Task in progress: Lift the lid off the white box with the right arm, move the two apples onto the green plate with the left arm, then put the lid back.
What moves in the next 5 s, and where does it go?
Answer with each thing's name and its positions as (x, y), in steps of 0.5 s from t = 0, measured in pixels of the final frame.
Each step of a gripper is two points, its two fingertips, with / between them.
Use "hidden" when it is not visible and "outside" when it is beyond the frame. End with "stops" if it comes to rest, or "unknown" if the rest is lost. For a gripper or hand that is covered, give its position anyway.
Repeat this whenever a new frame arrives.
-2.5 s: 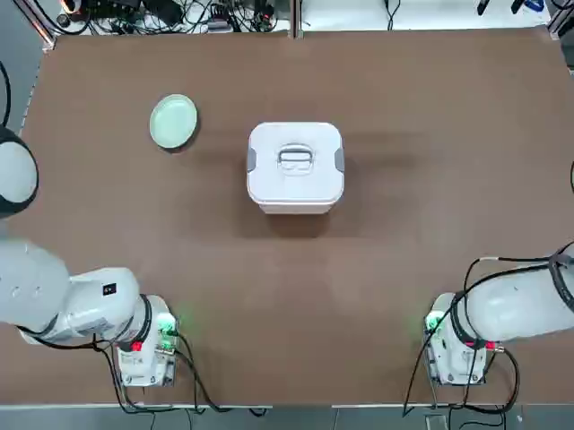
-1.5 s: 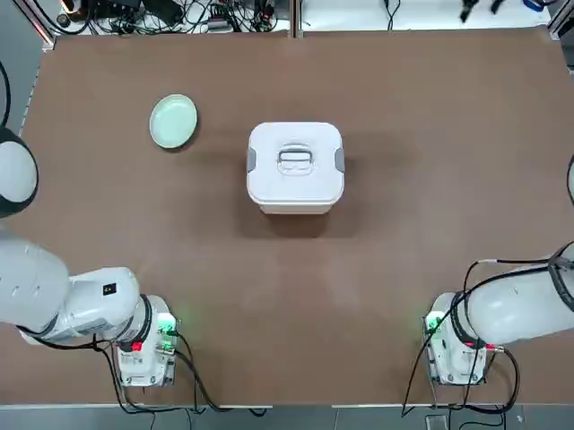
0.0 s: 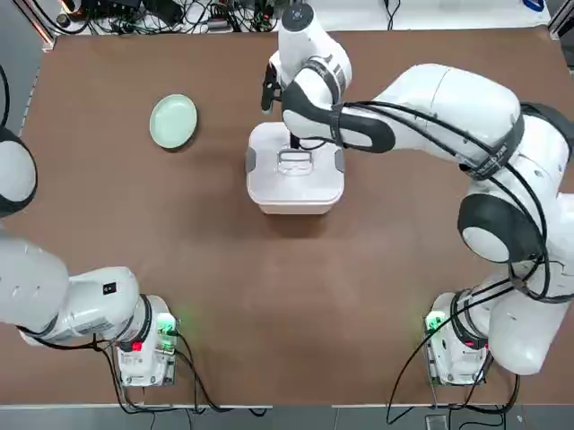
white lid with handle: (295, 162) (295, 162) (295, 162) (295, 162) (295, 162) (295, 162) (296, 156) (312, 128) (347, 106) (362, 106) (371, 114)
right gripper: (295, 152)/(293, 134) (296, 156)/(294, 138) (297, 159)/(296, 142) (299, 162)/(297, 146) (298, 161)/(297, 149) (297, 158)/(297, 152) (299, 151)/(298, 147) (319, 123)/(319, 118) (356, 97)/(357, 92) (373, 97)/(374, 92) (382, 104)/(383, 99)

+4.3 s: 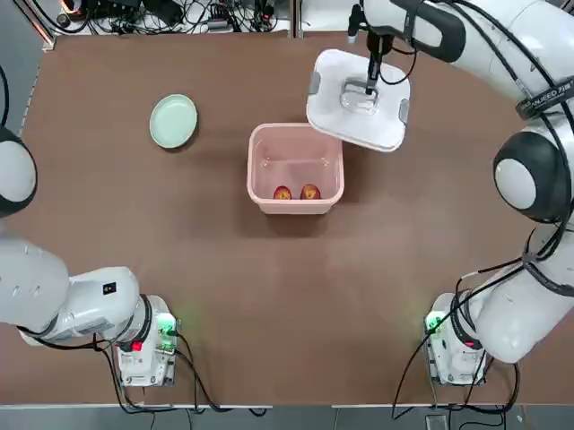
white lid with handle: (359, 100) (368, 114) (375, 114) (382, 114) (388, 114) (393, 113) (396, 113) (399, 114) (401, 115) stops
left gripper: outside outside outside outside (232, 63)/(258, 78) (253, 90)/(280, 103) (276, 116)/(304, 124) (291, 145)/(320, 147) (295, 171)/(323, 172) (300, 186)/(326, 187) (300, 198)/(325, 198)
right gripper: (370, 93)/(370, 88) (379, 104)/(380, 99) (386, 104)/(387, 99) (393, 104)/(394, 99) (400, 104)/(401, 98) (404, 103)/(405, 98) (408, 104)/(409, 98) (410, 105)/(411, 99) (413, 106)/(414, 100) stops

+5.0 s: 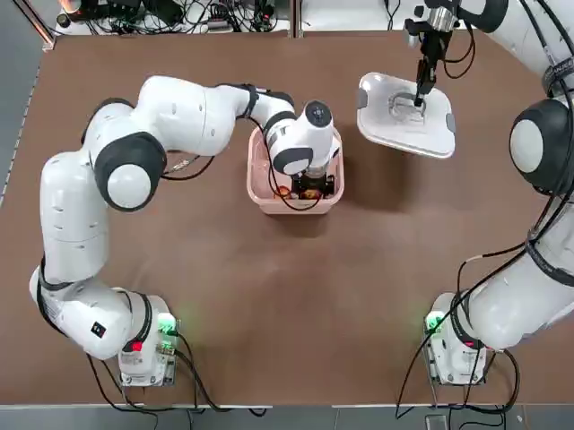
red apple: (310, 194) (310, 194) (310, 194) (307, 181) (295, 159) (249, 111) (199, 107) (159, 104) (163, 110) stops
left gripper: (300, 198)/(325, 198) (300, 200)/(323, 199) (301, 199)/(321, 198) (297, 183)/(318, 182) (285, 158)/(307, 157) (239, 110)/(261, 108) (191, 108)/(210, 104) (153, 107)/(169, 101) (154, 107)/(173, 105) (158, 97)/(181, 98) (188, 91)/(215, 94)

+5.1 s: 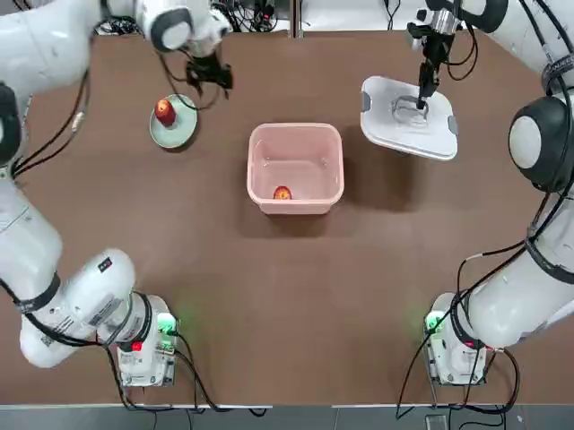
white lid with handle: (409, 118) (408, 118) (408, 116) (409, 115) (410, 114) (411, 113) (411, 112) (407, 113) (399, 117) (391, 122) (370, 134)
red-yellow apple: (283, 195) (283, 195) (283, 195) (283, 195) (283, 195) (283, 195) (283, 195) (279, 176) (243, 144) (199, 109) (182, 111)
left gripper: (200, 97)/(227, 99) (244, 131)/(273, 130) (262, 164)/(288, 162) (269, 185)/(294, 184) (270, 194)/(295, 193) (270, 197)/(293, 196) (272, 198)/(292, 197) (268, 175)/(289, 173) (232, 140)/(254, 140) (189, 104)/(210, 105) (173, 107)/(192, 108)
right gripper: (420, 109)/(421, 104) (420, 109)/(421, 104) (419, 107)/(420, 102) (419, 106)/(420, 101) (421, 105)/(422, 100) (422, 104)/(422, 99) (422, 102)/(422, 97) (418, 103)/(419, 97) (410, 107)/(411, 101) (401, 111)/(402, 106) (379, 124)/(379, 118)

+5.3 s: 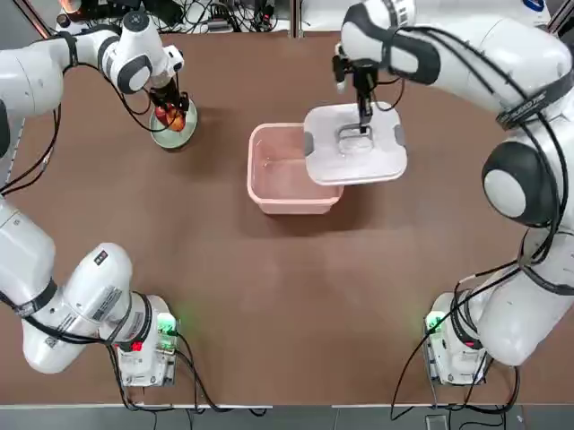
white lid with handle: (355, 143) (331, 154) (317, 157) (309, 159) (307, 160) (310, 160) (308, 161) (301, 164) (298, 162) stops
left gripper: (167, 115)/(186, 116) (174, 117)/(193, 119) (161, 89)/(187, 93) (141, 61)/(168, 68) (121, 47)/(149, 54) (105, 34)/(131, 40) (95, 28)/(122, 33) (89, 25)/(117, 30) (92, 29)/(121, 34) stops
right gripper: (363, 133)/(363, 127) (339, 144)/(339, 139) (327, 149)/(327, 144) (319, 152)/(319, 147) (317, 153)/(317, 148) (319, 152)/(318, 147) (315, 154)/(314, 149) (309, 157)/(308, 151) (305, 155)/(305, 150) (303, 159)/(302, 153) (302, 161)/(301, 154)

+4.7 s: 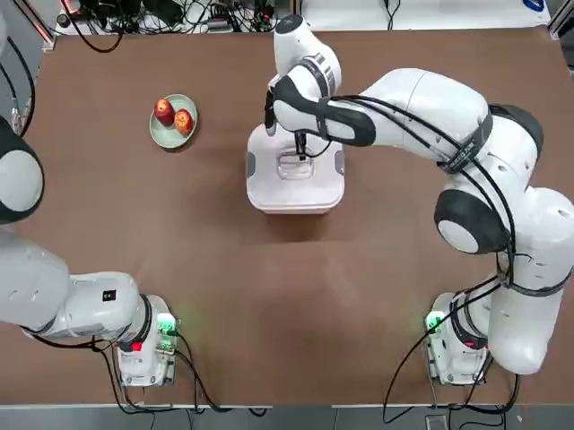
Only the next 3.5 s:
right gripper: (302, 160)/(301, 155) (301, 161)/(300, 154) (299, 166)/(297, 148) (300, 162)/(299, 143) (317, 119)/(319, 99) (366, 65)/(371, 48) (412, 37)/(435, 25) (455, 29)/(484, 24)

